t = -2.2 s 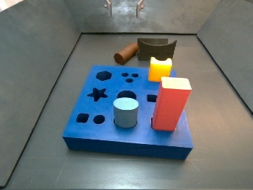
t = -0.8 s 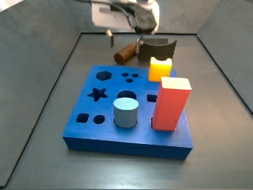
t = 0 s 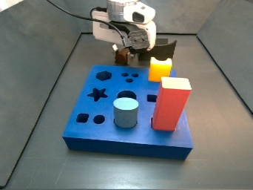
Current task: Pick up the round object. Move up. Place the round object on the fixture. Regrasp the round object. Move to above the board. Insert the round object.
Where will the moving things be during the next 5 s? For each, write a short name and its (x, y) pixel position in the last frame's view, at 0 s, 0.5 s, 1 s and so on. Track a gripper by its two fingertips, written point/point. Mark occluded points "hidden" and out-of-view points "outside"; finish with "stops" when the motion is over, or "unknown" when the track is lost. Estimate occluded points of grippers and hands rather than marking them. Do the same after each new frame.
brown cylinder: (127, 53) (127, 53) (127, 47) (128, 41) (128, 31) (128, 15) (128, 5) hidden hidden (151, 0) (158, 0)
gripper: (128, 64)/(119, 61) (128, 63)/(119, 61) (129, 63)/(119, 61) (130, 54)/(120, 52) (130, 41)/(120, 39) (131, 25)/(120, 23) (132, 7)/(120, 6) outside outside (158, 4)/(145, 6) (167, 5)/(155, 6)

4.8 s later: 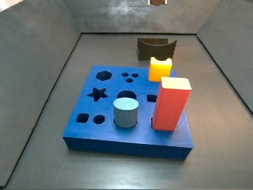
brown cylinder: (157, 0) (158, 1) (158, 2) (157, 4) (156, 21) (156, 37) (156, 40) stops
gripper: (164, 5)/(152, 6) (168, 5)/(155, 6) (168, 5)/(155, 6) (168, 5)/(155, 6) (165, 25)/(153, 25) (164, 42)/(153, 41) (168, 44)/(148, 43) (174, 31)/(149, 30) (178, 13)/(151, 11) (183, 2)/outside (182, 2)/outside

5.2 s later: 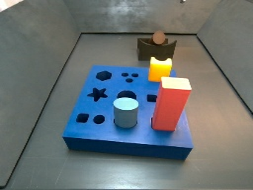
gripper: (182, 2)/outside (181, 3)/outside (179, 3)/outside (179, 2)/outside (178, 1)/outside outside outside outside outside (171, 10)/(145, 10) (168, 27)/(144, 27)

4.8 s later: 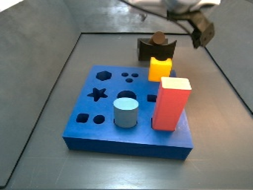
brown cylinder: (155, 42) (155, 42) hidden hidden (156, 18) (159, 0) hidden hidden hidden hidden hidden
gripper: (169, 21)/(144, 20) (167, 35)/(144, 36) (167, 42)/(144, 43) (161, 40)/(150, 41) (162, 19)/(151, 20) outside/(155, 0) outside outside outside outside outside

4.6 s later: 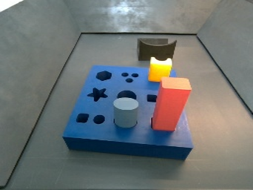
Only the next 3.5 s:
brown cylinder: hidden hidden hidden hidden (132, 35) (131, 45) (129, 62) (127, 76)
gripper: outside outside outside outside (145, 16)/(123, 15) (143, 51)/(123, 50) (140, 70)/(121, 70) (137, 75)/(119, 74)

